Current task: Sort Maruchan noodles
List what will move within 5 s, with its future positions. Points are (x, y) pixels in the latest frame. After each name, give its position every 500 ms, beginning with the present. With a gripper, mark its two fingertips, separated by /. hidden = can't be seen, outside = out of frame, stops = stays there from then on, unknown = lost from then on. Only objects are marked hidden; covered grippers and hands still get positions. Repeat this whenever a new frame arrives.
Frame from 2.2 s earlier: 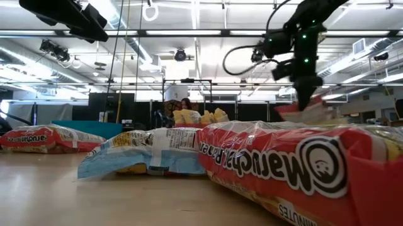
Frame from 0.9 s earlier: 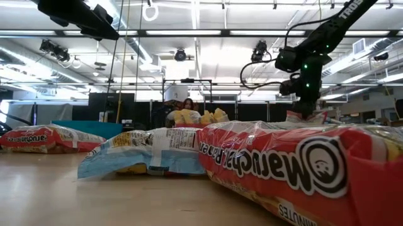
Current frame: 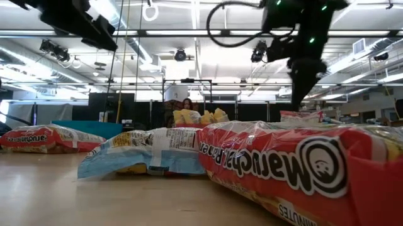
red Maruchan ramen packet: hidden hidden hidden hidden hidden hidden hidden hidden (302, 124) (298, 93) (305, 114)
robot's left gripper: (114, 47)/(99, 38) (108, 45)/(90, 34) (117, 50)/(102, 40) (118, 53)/(103, 44) (114, 55)/(97, 46) (117, 51)/(101, 41) (117, 52)/(101, 42) (117, 52)/(101, 42) (117, 52)/(101, 42) (117, 51)/(101, 41) (114, 57)/(98, 47)
robot's right gripper: (295, 107)/(294, 104) (379, 116)/(387, 109) (402, 146)/outside (343, 98)/(343, 97) (317, 82)/(318, 82) (281, 91)/(278, 93) (342, 121)/(324, 129) (372, 139)/(360, 146) (323, 119)/(323, 119) (301, 76)/(301, 76) (310, 110)/(310, 110)

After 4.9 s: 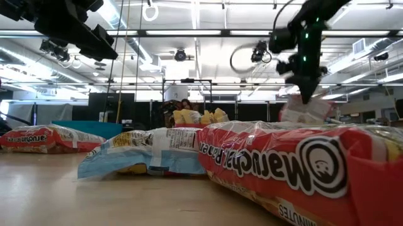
red Maruchan ramen packet: (307, 113) (299, 119) (293, 124) hidden hidden (288, 122) (289, 125) stops
red Maruchan ramen packet: (50, 139) (50, 139) (50, 139) (50, 139) (50, 139) (50, 139) (50, 139) (51, 139) (55, 139) (60, 139) (67, 138)
yellow plastic bin: hidden hidden (308, 134) (307, 134) (305, 132) (302, 127) (303, 134) stops
robot's left gripper: (115, 55)/(99, 45) (116, 54)/(100, 43) (115, 55)/(100, 45) (115, 51)/(100, 39) (99, 52)/(77, 38) (75, 90)/(58, 78) (35, 117)/(21, 113) (9, 135)/outside (24, 128)/(5, 130) (47, 127)/(28, 137) (50, 142)/(46, 145)
robot's right gripper: (306, 103)/(306, 103) (295, 118)/(295, 118) (289, 106)/(293, 104) (305, 126)/(311, 125) (290, 138)/(296, 138) (289, 118)/(294, 117) (288, 105)/(293, 105) (291, 116)/(296, 116) (286, 122)/(291, 122) (283, 119)/(288, 119) (273, 107)/(276, 107)

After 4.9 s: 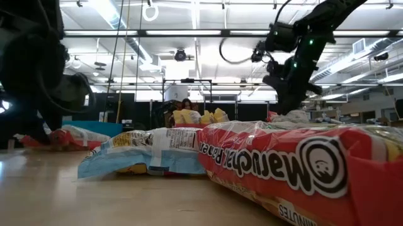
red Maruchan ramen packet: (63, 139) (91, 106) (118, 37) (146, 1) (170, 5) (190, 13) (239, 49) (284, 83) (301, 94) (308, 107) (296, 112)
robot's left gripper: (54, 138)/(43, 147) (69, 116)/(68, 116) outside outside outside outside outside outside outside outside outside
robot's right gripper: (279, 115)/(283, 115) (235, 41)/(235, 42) (211, 26)/(210, 27) outside outside outside (252, 43)/(256, 45) (283, 78)/(286, 80) (301, 87)/(305, 89) (296, 96)/(300, 98) (289, 107)/(292, 109)

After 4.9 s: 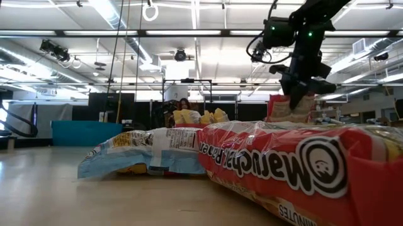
red Maruchan ramen packet: (287, 125) (297, 125) (297, 125) (297, 125) (297, 125) (297, 125) (297, 125) (297, 125) (298, 125) (302, 125) (305, 125)
red Maruchan ramen packet: (290, 112) (318, 112) (322, 122) (323, 123) (318, 123) (312, 123) (310, 123) (311, 124) (312, 125) (315, 126) (317, 126)
yellow plastic bin: (303, 134) (312, 134) (312, 134) (312, 134) (312, 134) (312, 134) (312, 134) (312, 134) (314, 135) (318, 135) (321, 135)
robot's right gripper: (290, 107)/(293, 108) (316, 110)/(320, 111) (320, 124)/(324, 125) (319, 123)/(326, 125) (314, 122)/(326, 124) (301, 105)/(318, 109) (294, 107)/(311, 109) (319, 116)/(336, 113) (309, 133)/(326, 129) (312, 127)/(327, 122) (268, 89)/(281, 89)

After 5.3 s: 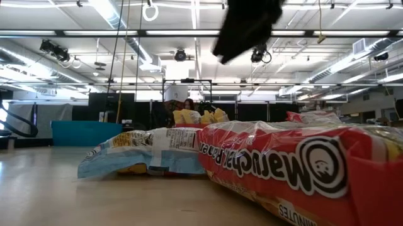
red Maruchan ramen packet: (309, 171) (309, 171) (309, 171) (309, 165) (331, 159) (339, 158) (341, 158) (343, 158) (345, 159) (342, 160) (332, 163)
robot's right gripper: (217, 58)/(224, 65) (210, 65)/(189, 81) outside/(347, 67) outside (375, 109)/(347, 104) (295, 131)/(287, 142) (337, 122)/(319, 143) (378, 122)/(363, 146) (388, 132)/(372, 149) (383, 125)/(353, 155) (355, 152)/(332, 172)

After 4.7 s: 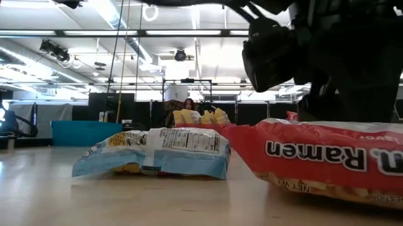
red Maruchan ramen packet: (340, 161) (328, 159) (302, 127) (285, 89) (311, 92) (320, 102) (325, 113) (330, 123) (334, 123) stops
robot's left gripper: outside outside outside outside outside outside outside outside (85, 2)/outside (91, 24)/(72, 12) (120, 76)/(122, 72)
robot's right gripper: (376, 142)/(351, 168) (335, 159)/(322, 169) (300, 116)/(299, 116) (290, 64)/(290, 63) (321, 78)/(321, 77) (335, 93)/(335, 92) (324, 103)/(324, 102) (333, 118)/(333, 117) (345, 122)/(342, 119) (321, 92)/(316, 83) (251, 50)/(253, 50)

